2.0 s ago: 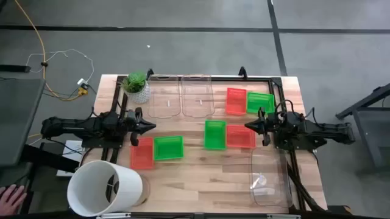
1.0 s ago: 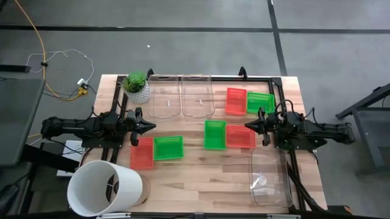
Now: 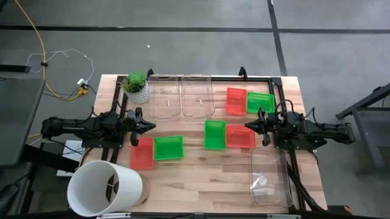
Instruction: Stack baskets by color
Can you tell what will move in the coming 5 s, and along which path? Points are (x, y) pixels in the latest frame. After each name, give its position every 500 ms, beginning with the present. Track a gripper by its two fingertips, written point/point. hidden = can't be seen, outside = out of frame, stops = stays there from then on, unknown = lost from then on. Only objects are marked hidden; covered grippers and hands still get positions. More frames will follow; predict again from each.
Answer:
green plastic basket: (260, 103) (260, 103) (260, 103) (260, 103) (260, 103) (260, 103) (260, 103) (260, 103) (262, 101) (261, 96) (231, 109)
robot's right gripper: (245, 126)/(245, 126) (245, 126)/(245, 126) (246, 123)/(246, 123) (267, 95)/(267, 95) (245, 96)/(249, 94) (256, 114)/(263, 108) (252, 112)/(256, 104) (252, 116)/(255, 108) (253, 110)/(253, 110) (261, 94)/(261, 94) (240, 114)/(240, 114)

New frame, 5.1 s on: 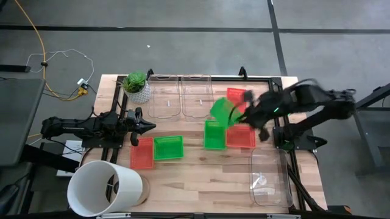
green plastic basket: (225, 112) (220, 129) (215, 131) stops
robot's left gripper: (156, 126)/(156, 126) (156, 126)/(156, 126) (156, 126)/(156, 126) (156, 126)/(156, 126) (156, 126)/(156, 126) (156, 126)/(156, 126) (156, 126)/(156, 126) (156, 126)/(156, 126) (152, 114)/(152, 115) (153, 104)/(153, 105) (171, 107)/(172, 113)
robot's right gripper: (234, 123)/(234, 123) (229, 138)/(229, 138) (225, 138)/(225, 138) (227, 137)/(227, 137) (225, 140)/(223, 139) (228, 137)/(223, 134) (239, 138)/(237, 130) (234, 137)/(234, 130) (228, 136)/(226, 131) (227, 131)/(226, 125) (228, 129)/(226, 123)

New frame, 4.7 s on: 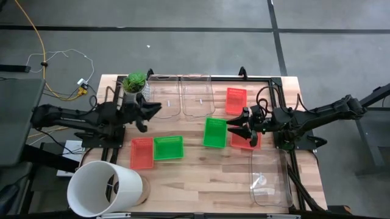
green plastic basket: (168, 148) (168, 148) (168, 148) (168, 148) (168, 148) (168, 148) (168, 148) (180, 142) (194, 136) (202, 135) (210, 133)
robot's left gripper: (162, 104)/(162, 106) (172, 108)/(172, 115) (172, 110)/(172, 117) (172, 111)/(172, 118) (172, 120)/(174, 127) (170, 135)/(171, 142) (169, 137)/(170, 142) (172, 137)/(172, 137) (192, 127)/(192, 127) (207, 120)/(207, 120) (206, 128)/(206, 128)
robot's right gripper: (228, 129)/(226, 123) (228, 129)/(226, 123) (228, 129)/(226, 123) (227, 128)/(226, 121) (227, 127)/(226, 120) (227, 127)/(226, 120) (227, 127)/(226, 120) (228, 126)/(227, 119) (243, 109)/(241, 103) (248, 102)/(247, 96) (246, 102)/(246, 96)

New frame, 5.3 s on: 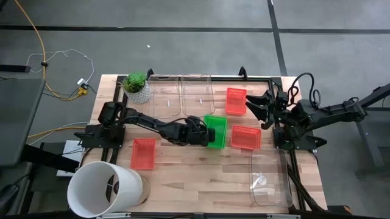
green plastic basket: (214, 133) (210, 142) (208, 144) stops
green plastic basket: (214, 134) (210, 143) (208, 145) stops
green plastic basket: (214, 131) (210, 142) (208, 144) stops
robot's left gripper: (205, 129)/(205, 129) (201, 139)/(201, 139) (200, 139)/(202, 140) (199, 132)/(205, 136) (199, 117)/(202, 122) (172, 113)/(172, 113) (167, 117)/(167, 117) (171, 117)/(171, 118) (163, 135)/(167, 140) (152, 148)/(159, 152) (151, 151)/(157, 154)
robot's right gripper: (246, 102)/(246, 97) (246, 102)/(246, 97) (245, 102)/(246, 97) (246, 102)/(246, 96) (245, 103)/(246, 97) (243, 106)/(244, 100) (239, 110)/(240, 103) (239, 111)/(239, 105) stops

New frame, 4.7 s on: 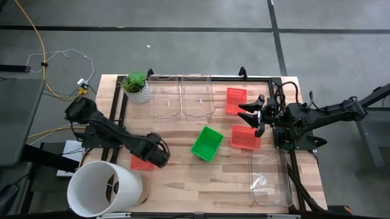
red plastic basket: (143, 154) (145, 149) (152, 147) (176, 127) (199, 126) (222, 130) (244, 134) (240, 134) (238, 134) stops
red plastic basket: (246, 137) (246, 137) (246, 137) (246, 137) (246, 137) (246, 137) (246, 137) (241, 137) (237, 136) stops
robot's left gripper: (151, 151)/(158, 154) (153, 152)/(155, 153) (157, 150)/(157, 150) (175, 132)/(175, 132) (224, 138)/(224, 138) (242, 141)/(242, 141) (242, 140)/(242, 140) (235, 140)/(235, 140) (234, 141)/(234, 142) (233, 136)/(232, 143) (220, 120)/(221, 128)
robot's right gripper: (238, 113)/(238, 106) (238, 113)/(238, 106) (238, 112)/(238, 106) (252, 99)/(251, 92) (265, 91)/(263, 84) (264, 89)/(263, 82) (263, 90)/(262, 83) (262, 90)/(262, 83) (262, 91)/(261, 84) (261, 91)/(261, 84) (251, 96)/(252, 89)

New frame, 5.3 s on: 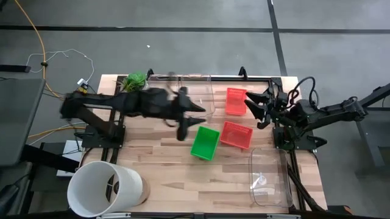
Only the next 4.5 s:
red plastic basket: (236, 101) (236, 101) (236, 101) (236, 101) (237, 101) (237, 101) (240, 103) (242, 123) (239, 132) (237, 133)
robot's left gripper: (206, 111)/(206, 119) (170, 108)/(170, 115) (166, 106)/(165, 112) stops
robot's right gripper: (245, 100)/(246, 94) (243, 102)/(244, 96) (237, 92)/(242, 88) (245, 101)/(252, 101) (242, 107)/(248, 108) (244, 108)/(246, 108) (250, 93)/(250, 93) (251, 120)/(251, 120) (247, 124)/(247, 124) (246, 127)/(246, 127)

